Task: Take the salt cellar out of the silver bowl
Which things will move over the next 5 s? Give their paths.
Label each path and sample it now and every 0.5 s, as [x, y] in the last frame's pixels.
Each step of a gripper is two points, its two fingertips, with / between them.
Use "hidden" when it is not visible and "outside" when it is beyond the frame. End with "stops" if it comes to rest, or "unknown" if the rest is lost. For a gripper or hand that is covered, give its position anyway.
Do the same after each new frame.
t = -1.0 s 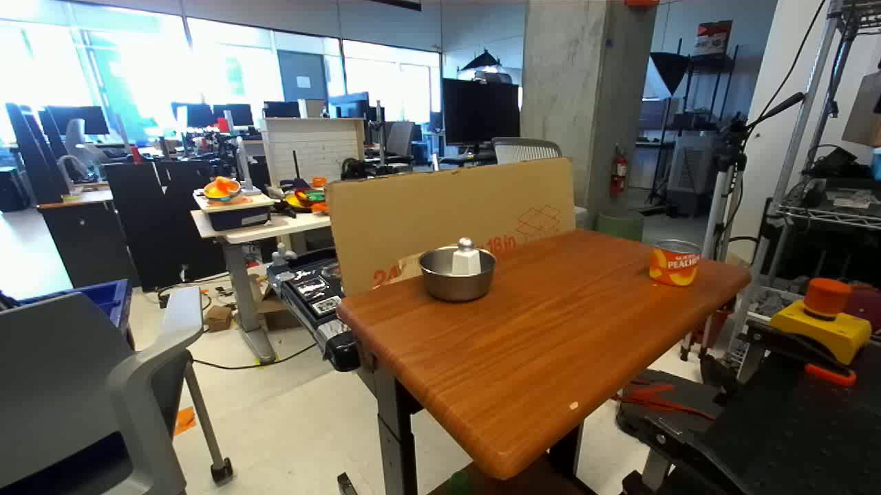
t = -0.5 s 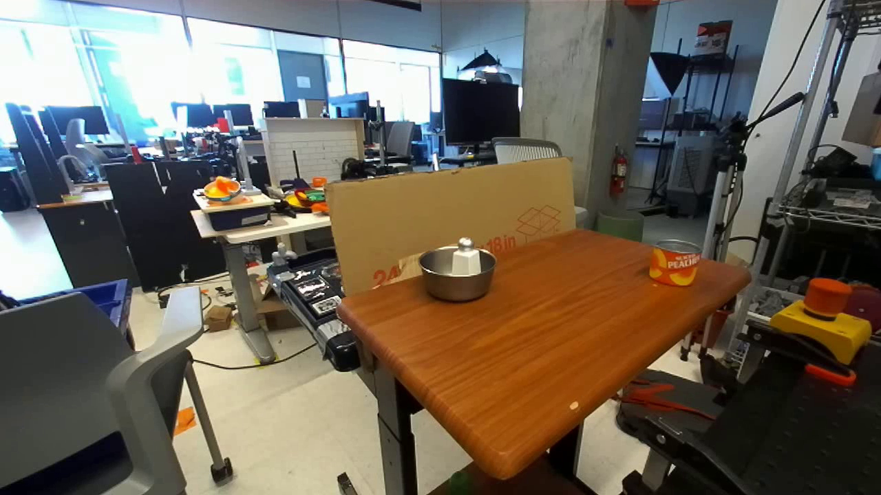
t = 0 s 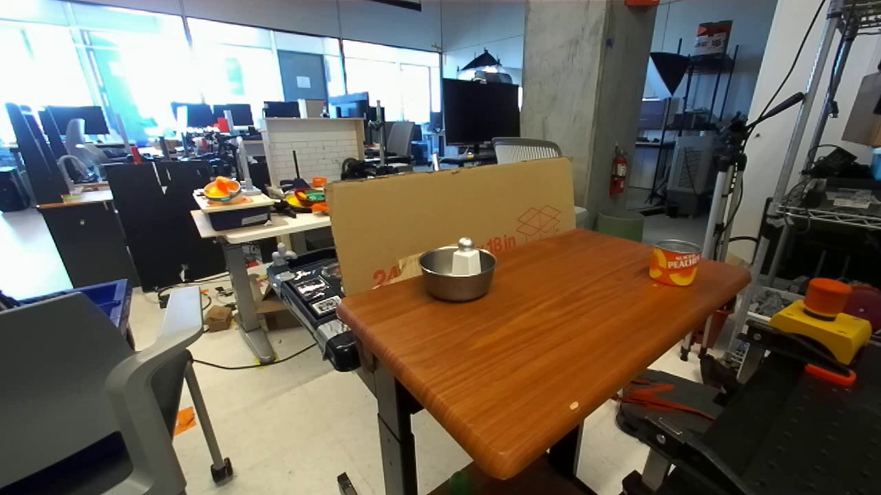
gripper: outside outside outside [795, 92]/[761, 107] [658, 137]/[622, 148] [576, 182]/[539, 194] [525, 206]/[488, 220] [500, 220]/[463, 235] [485, 237]/[458, 251] [472, 248]/[461, 255] [465, 237]/[454, 243]

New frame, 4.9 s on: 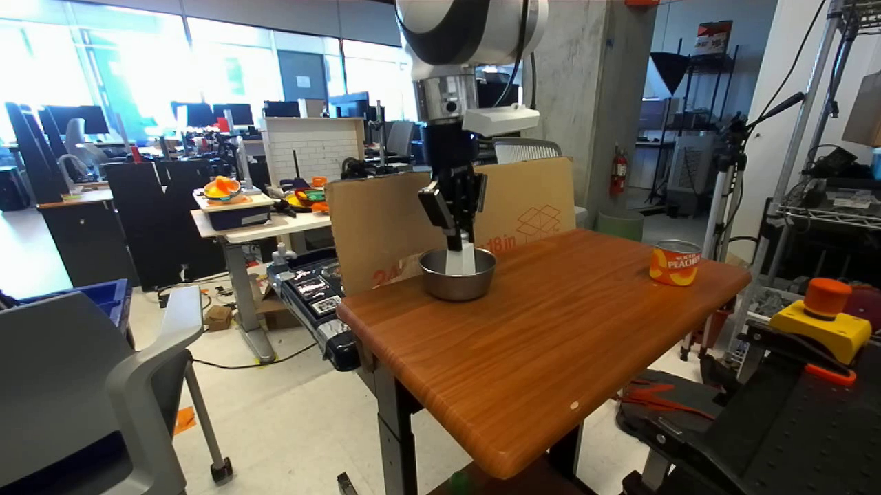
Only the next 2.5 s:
white salt cellar with silver top: [460, 261] [468, 198] [559, 224] [602, 274] [617, 290] [617, 290]
gripper: [467, 242]/[456, 249] [476, 176]/[466, 181] [566, 205]/[559, 212] [612, 258]/[607, 268] [626, 266]/[618, 287] [616, 206]/[594, 227]

